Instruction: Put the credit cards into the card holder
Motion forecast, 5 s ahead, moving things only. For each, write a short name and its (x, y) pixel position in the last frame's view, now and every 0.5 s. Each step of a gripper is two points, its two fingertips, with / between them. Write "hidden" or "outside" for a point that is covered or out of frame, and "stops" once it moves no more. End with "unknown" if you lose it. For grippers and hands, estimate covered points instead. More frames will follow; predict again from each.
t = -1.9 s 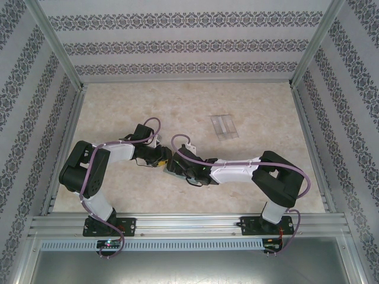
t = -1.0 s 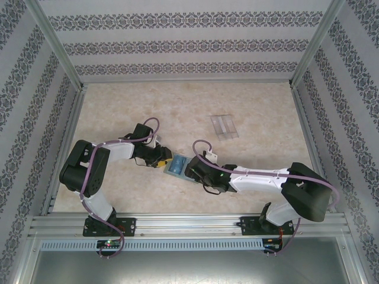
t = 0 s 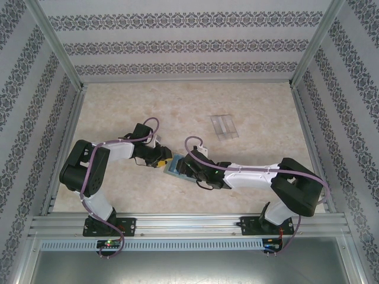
green card holder with clear sleeves: (185, 167) (185, 167) (185, 167) (185, 167) (194, 168) (199, 168) stops
robot's left gripper: (167, 163)/(172, 159) (155, 153)/(160, 147) (162, 155)/(169, 150) (164, 165)/(172, 162) (173, 169)/(181, 165) (180, 180)/(187, 176) stops
robot's right gripper: (180, 165)/(190, 168) (162, 156)/(172, 158) (185, 134)/(195, 136) (226, 132)/(237, 135) (204, 172)/(214, 176) (207, 166)/(217, 168) (206, 164)/(216, 164) (202, 165)/(211, 165) (203, 160)/(213, 161) (204, 165)/(214, 165) (195, 167)/(204, 167)

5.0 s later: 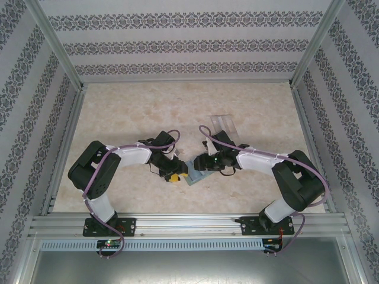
robot's left gripper: (180, 179)/(187, 176) (180, 179)/(187, 176) (180, 179)/(187, 176) (180, 179)/(187, 176) (180, 179)/(187, 175) (163, 160)/(170, 155) (172, 170)/(179, 166) (177, 172)/(184, 168) stops
robot's right gripper: (195, 167)/(204, 167) (185, 164)/(191, 164) (209, 149)/(218, 151) (209, 163)/(218, 164) (199, 162)/(206, 165) (188, 167)/(195, 169) (206, 130)/(216, 130) (216, 122)/(227, 121) (222, 125)/(233, 122) (229, 123)/(233, 121) (232, 122)/(233, 122)

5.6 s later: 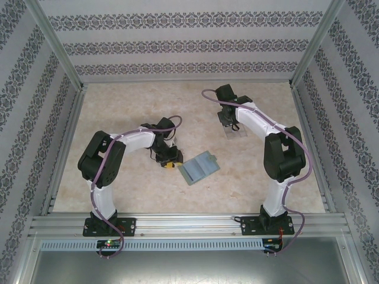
robot's left gripper: (173, 166)/(180, 164) (169, 165)/(177, 163) (181, 177)/(188, 174) (181, 177)/(189, 174) (181, 177)/(189, 174) (181, 177)/(189, 174) (181, 177)/(188, 173) (179, 174)/(186, 171) (173, 166)/(180, 162) (179, 168)/(187, 165) (179, 168)/(188, 166)
robot's right gripper: (230, 120)/(235, 119) (221, 137)/(231, 136) (211, 164)/(219, 165) (207, 167)/(212, 167) (208, 164)/(216, 164) (206, 168)/(213, 167) (195, 168)/(201, 169) (191, 167)/(195, 168) (188, 167)/(192, 169) (209, 137)/(218, 138) (225, 124)/(237, 121)

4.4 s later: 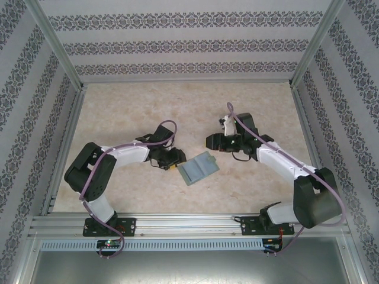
blue credit card: hidden hidden hidden hidden (238, 125) (238, 123) (238, 123) (235, 123) (232, 123) (219, 124) (207, 125)
robot's left gripper: (177, 166)/(185, 162) (179, 168)/(188, 166) (175, 167)/(184, 165) (179, 172)/(188, 172) (179, 172)/(188, 173) (178, 173)/(187, 173) (177, 172)/(186, 173) (187, 155)/(196, 154) (195, 140)/(202, 135) (201, 134)/(206, 128) (206, 128)/(207, 125)
robot's right gripper: (204, 144)/(211, 145) (224, 126)/(236, 123) (229, 123)/(240, 119) (237, 121)/(244, 118) (241, 120)/(242, 120) (240, 120)/(240, 120) (239, 117)/(240, 117) (243, 111)/(243, 111) (236, 121)/(237, 121) (219, 123)/(219, 123) (214, 124)/(214, 124)

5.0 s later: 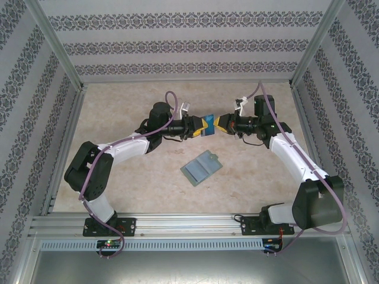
green card holder with clear sleeves: (201, 168) (201, 168) (201, 168) (201, 169) (199, 170) (198, 170) (198, 168) (197, 166) (195, 164) (194, 162) (193, 161)
blue credit card: (207, 125) (208, 124) (209, 131) (209, 158) (205, 166) (202, 165) (203, 165) (202, 164) (201, 162) (199, 159) (197, 158)
robot's left gripper: (206, 128)/(207, 125) (207, 124)/(207, 124) (198, 134)/(200, 127) (180, 166)/(187, 162) (180, 179)/(185, 177) (180, 178)/(181, 177) (178, 172)/(179, 172) (177, 169)/(178, 169) (176, 168)/(177, 168) (174, 165)/(175, 165) (173, 165)/(174, 164)
robot's right gripper: (214, 124)/(214, 124) (211, 125)/(213, 129) (213, 132)/(213, 133) (215, 166)/(215, 166) (209, 169)/(209, 169) (204, 166)/(204, 166) (205, 167)/(205, 168) (207, 166)/(207, 166) (203, 164)/(203, 164) (202, 160)/(202, 160) (200, 159)/(200, 159)

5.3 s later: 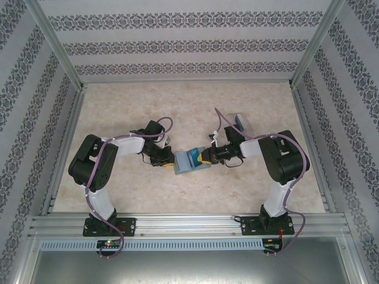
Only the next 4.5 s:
blue credit card: (196, 157) (191, 158) (185, 160) (185, 161) (184, 161) (184, 161) (184, 161) (184, 161) (182, 161) (180, 162)
robot's left gripper: (172, 164)/(173, 163) (172, 163)/(173, 163) (171, 163)/(172, 163) (171, 163)/(172, 163) (171, 163)/(172, 163) (164, 159)/(169, 157) (161, 160)/(167, 157) (161, 160)/(168, 156) (161, 160)/(168, 156) (167, 160)/(173, 156)
robot's right gripper: (198, 160)/(199, 160) (193, 161)/(194, 161) (187, 164)/(187, 164) (190, 163)/(192, 164) (188, 166)/(189, 166) (194, 160)/(200, 161) (197, 156)/(209, 154) (202, 161)/(213, 158) (214, 160)/(220, 159) (209, 158)/(209, 159)

